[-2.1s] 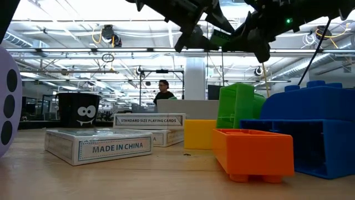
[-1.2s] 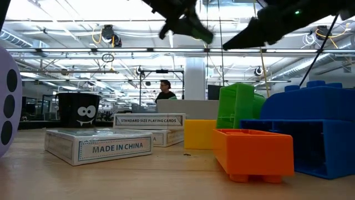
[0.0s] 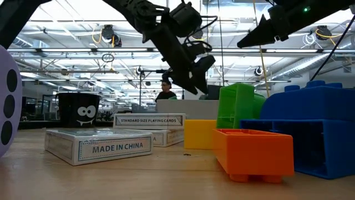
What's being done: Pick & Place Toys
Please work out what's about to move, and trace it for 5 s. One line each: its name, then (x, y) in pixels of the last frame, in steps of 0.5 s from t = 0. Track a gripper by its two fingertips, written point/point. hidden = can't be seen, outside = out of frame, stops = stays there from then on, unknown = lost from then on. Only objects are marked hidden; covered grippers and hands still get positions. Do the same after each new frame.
yellow toy block: (202, 134) (202, 134) (202, 134) (202, 134) (202, 134) (202, 134) (204, 130) (204, 92) (197, 55) (191, 71) hidden
white playing card box: (149, 121) (149, 121) (149, 121) (149, 121) (149, 121) (138, 121) (118, 122) (109, 124) stops
robot's left gripper: (198, 92)/(208, 91) (187, 45)/(200, 33) (190, 45)/(198, 27) (206, 85)/(214, 71) (209, 116)/(211, 110) (205, 126)/(206, 123) (206, 143)/(205, 144) (210, 93)/(212, 91) (192, 53)/(196, 53) (183, 93)/(187, 95) (166, 109)/(170, 112)
robot's right gripper: (240, 45)/(243, 45) (240, 45)/(243, 46) (239, 42)/(241, 45) (240, 42)/(241, 45) (240, 38)/(239, 41) (239, 34)/(237, 37) (239, 36)/(238, 39) stops

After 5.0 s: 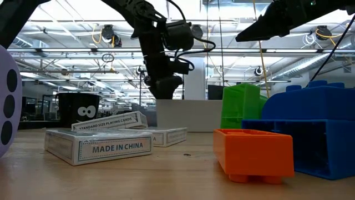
robot's left gripper: (166, 109)/(170, 112) (164, 95)/(169, 97) (186, 50)/(193, 45) (204, 12)/outside (236, 64)/(236, 55) (234, 84)/(228, 75) (240, 95)/(233, 88) (249, 99)/(244, 92) (245, 103)/(241, 99) stops

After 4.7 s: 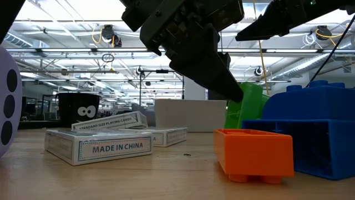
bright green toy block: (246, 115) (243, 112) (231, 99) (214, 15) (190, 56) (183, 94) hidden hidden hidden hidden hidden
robot's left gripper: (247, 101)/(243, 97) (244, 102)/(242, 100) (231, 86)/(231, 86) (210, 12)/(210, 12) (184, 55)/(184, 55) (183, 89)/(183, 90) (185, 88)/(186, 88) (195, 70)/(197, 68) (226, 58)/(229, 55) (275, 93)/(278, 90) (261, 74)/(263, 70)

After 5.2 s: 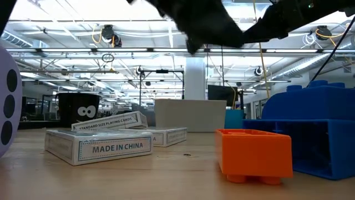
small blue toy block: hidden hidden hidden hidden hidden hidden hidden (230, 96) (218, 90) (206, 91) hidden
robot's left gripper: (244, 42)/(246, 36) (199, 2)/outside (186, 40)/(188, 38) (186, 46)/(188, 44) (186, 46)/(188, 44) (186, 46)/(188, 44) (186, 46)/(188, 44) (186, 46)/(188, 44) (186, 46)/(188, 43) (186, 47)/(188, 45) (185, 49)/(187, 47)
robot's right gripper: (239, 39)/(238, 41) (258, 27)/(243, 41) (309, 110)/(269, 113) (283, 132)/(259, 127) (258, 92)/(249, 91) (266, 121)/(254, 119) (266, 133)/(256, 130) (250, 114)/(246, 115) (212, 75)/(213, 76) (213, 96)/(214, 96) (212, 93)/(214, 95)

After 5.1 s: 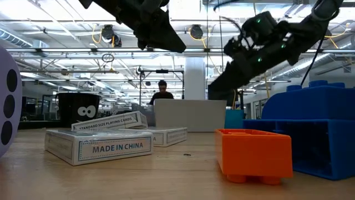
dark green toy block: hidden hidden hidden hidden hidden (254, 89) (228, 53) (227, 48) (225, 48) (219, 48) (214, 47)
robot's left gripper: (185, 50)/(186, 48) (186, 49)/(188, 46) (186, 48)/(188, 46) (186, 48)/(188, 46) (186, 49)/(188, 46) (192, 38)/(194, 35) (211, 45)/(219, 32) (217, 55)/(231, 36) (220, 54)/(232, 33) (223, 58)/(235, 37) (225, 54)/(229, 48)
robot's right gripper: (211, 86)/(213, 89) (259, 45)/(239, 64) outside/(310, 116) outside/(303, 132) (315, 134)/(292, 134) (253, 87)/(243, 85) (223, 50)/(221, 45) (222, 48)/(220, 43) (219, 49)/(217, 43) (216, 46)/(215, 40) (215, 43)/(216, 39)

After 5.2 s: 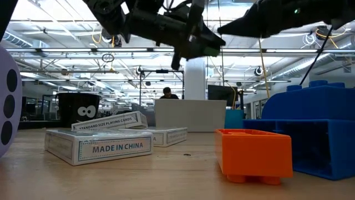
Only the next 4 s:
dark green toy block: (211, 47) (180, 70) hidden hidden hidden hidden hidden hidden hidden
orange toy block: (254, 156) (254, 156) (254, 156) (254, 156) (254, 156) (254, 156) (254, 155) (259, 152) (264, 149)
robot's left gripper: (220, 49)/(224, 42) (183, 70)/(188, 68) (169, 98)/(175, 97) (167, 95)/(179, 93) (189, 70)/(199, 59) (197, 50)/(204, 31) (205, 21)/outside outside (255, 134)/(255, 134)
robot's right gripper: (220, 33)/(220, 33) (233, 24)/(232, 28) (231, 29)/(231, 32) (231, 30)/(231, 32) (231, 30)/(231, 32) (232, 30)/(231, 33) (232, 31)/(231, 34) (232, 31)/(231, 33) (231, 29)/(231, 31)

